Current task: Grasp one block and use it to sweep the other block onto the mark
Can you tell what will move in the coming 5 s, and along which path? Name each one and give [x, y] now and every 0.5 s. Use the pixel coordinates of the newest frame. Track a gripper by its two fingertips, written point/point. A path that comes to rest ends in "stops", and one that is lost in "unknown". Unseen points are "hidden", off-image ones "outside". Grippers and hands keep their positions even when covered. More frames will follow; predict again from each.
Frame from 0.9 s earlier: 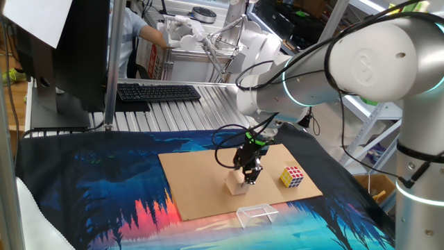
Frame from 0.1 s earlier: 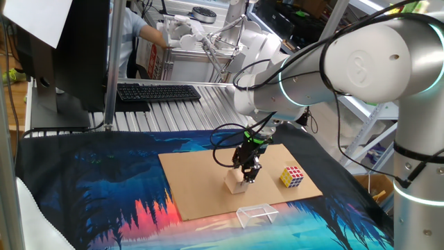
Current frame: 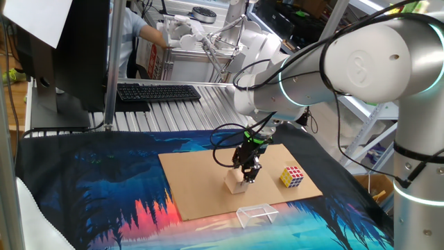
large wooden block: [237, 183] [244, 184] [250, 185] [252, 176] [248, 171] [246, 171] [246, 172] [243, 173] stops
gripper: [235, 173]/[243, 185] [238, 177]/[247, 188] [245, 179]/[255, 190] [251, 171]/[260, 182] [248, 164]/[256, 174] [244, 164]/[253, 175] [243, 165]/[252, 175] [241, 164]/[249, 174] [241, 165]/[249, 175] [244, 163]/[253, 173] [242, 161]/[251, 171]

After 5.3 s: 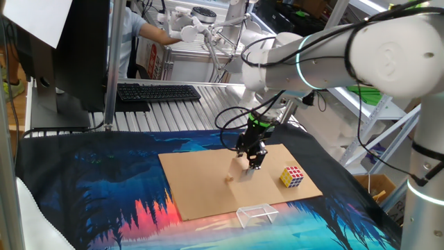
large wooden block: [241, 169] [232, 173] [227, 176] [223, 179] [223, 179] [223, 179] [224, 179] [225, 177] [219, 182] stops
gripper: [237, 163]/[246, 173] [228, 166]/[237, 177] [224, 170]/[232, 181] [222, 171]/[230, 182] [222, 171]/[230, 182] [222, 171]/[230, 182] [222, 171]/[230, 182] [223, 170]/[231, 180] [219, 172]/[226, 184] [217, 176]/[223, 188] [218, 173]/[226, 187]

